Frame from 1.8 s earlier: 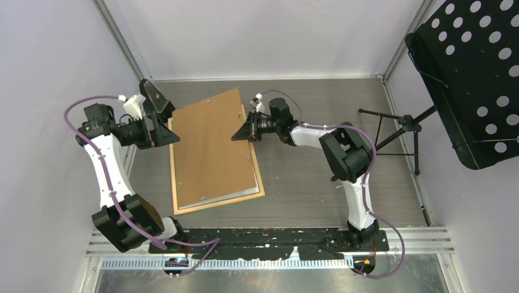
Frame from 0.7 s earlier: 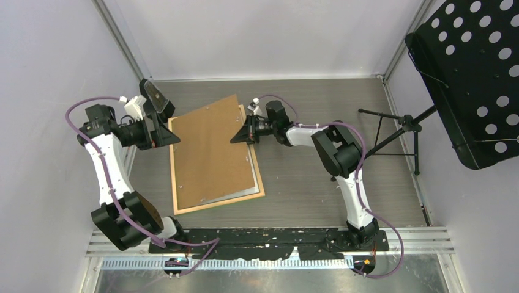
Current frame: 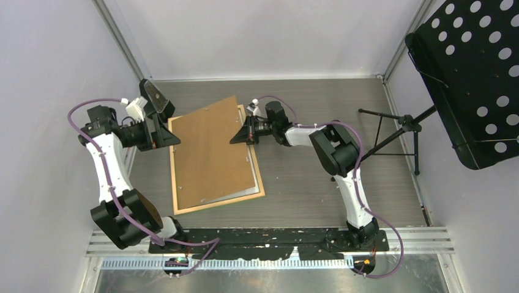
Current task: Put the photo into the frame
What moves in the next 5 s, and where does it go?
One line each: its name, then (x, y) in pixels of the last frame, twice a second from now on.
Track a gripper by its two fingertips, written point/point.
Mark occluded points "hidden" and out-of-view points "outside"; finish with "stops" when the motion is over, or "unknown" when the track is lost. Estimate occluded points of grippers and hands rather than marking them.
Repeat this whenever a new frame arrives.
robot's left gripper: (164, 143)/(180, 140) (165, 145)/(180, 141) (165, 146)/(180, 143) (165, 146)/(180, 143) (165, 146)/(180, 143) (162, 153)/(179, 149) (158, 159)/(175, 153) stops
robot's right gripper: (230, 143)/(231, 144) (230, 144)/(230, 144) (230, 145)/(230, 145) (230, 146)/(231, 146) (230, 147)/(231, 147) (231, 149)/(233, 151) (230, 149)/(235, 151) (230, 149)/(237, 151) (229, 150)/(238, 151) (231, 150)/(242, 150) (235, 151)/(248, 148)

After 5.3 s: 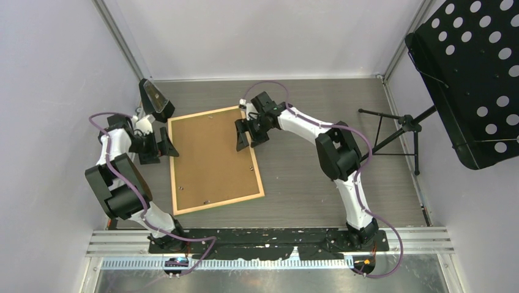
wooden picture frame: (212, 159) (212, 159) (212, 159) (212, 159) (214, 159) (226, 159) (245, 160) (261, 161) stops
brown backing board: (212, 159) (212, 159) (212, 159) (212, 159) (214, 159) (226, 159) (245, 160) (261, 161) stops
robot's left gripper: (161, 161)/(178, 154) (162, 161)/(179, 155) (162, 162)/(179, 155) (163, 161)/(180, 154) (164, 162)/(181, 155) (166, 166)/(183, 159) (168, 164)/(185, 158) (182, 155)/(201, 155) (203, 135)/(221, 140) (210, 141)/(228, 147) (213, 143)/(228, 148)
robot's right gripper: (238, 150)/(251, 147) (240, 145)/(253, 140) (246, 145)/(257, 140) (248, 145)/(254, 142) (249, 145)/(253, 143) (267, 142)/(271, 141) (291, 145)/(295, 145) (299, 153)/(303, 153) (293, 149)/(306, 149) stops

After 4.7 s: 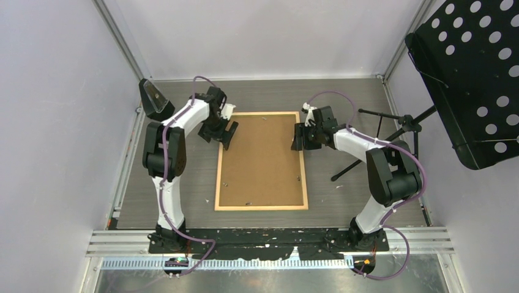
robot's left gripper: (211, 142)/(228, 148) (214, 143)/(227, 148) (217, 145)/(227, 148) (220, 145)/(226, 147) (221, 145)/(226, 147) (221, 145)/(226, 147) (222, 142)/(227, 144) (224, 144)/(228, 145) (223, 148)/(234, 151) (224, 143)/(232, 145) (224, 144)/(231, 146)

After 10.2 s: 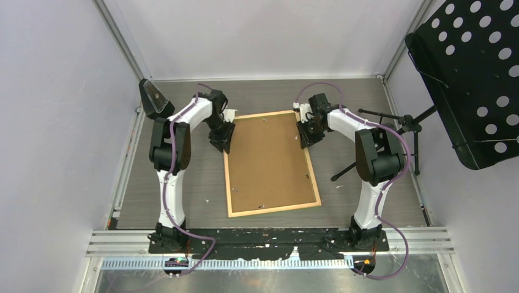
robot's left gripper: (223, 151)/(228, 152) (220, 150)/(229, 151) (222, 151)/(229, 153) (224, 152)/(228, 153) (224, 152)/(229, 153) (221, 151)/(231, 153) (220, 151)/(231, 154) (215, 163)/(231, 168) (221, 172)/(238, 177) (225, 176)/(240, 180) (226, 176)/(241, 181)

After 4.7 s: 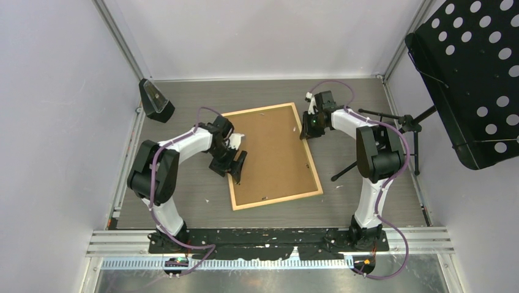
robot's left gripper: (225, 176)/(240, 180) (227, 176)/(241, 181) (227, 177)/(242, 184) (227, 176)/(243, 183) (224, 172)/(242, 179) (228, 164)/(246, 171) (226, 167)/(242, 173) (227, 167)/(241, 172) (229, 169)/(242, 173) stops

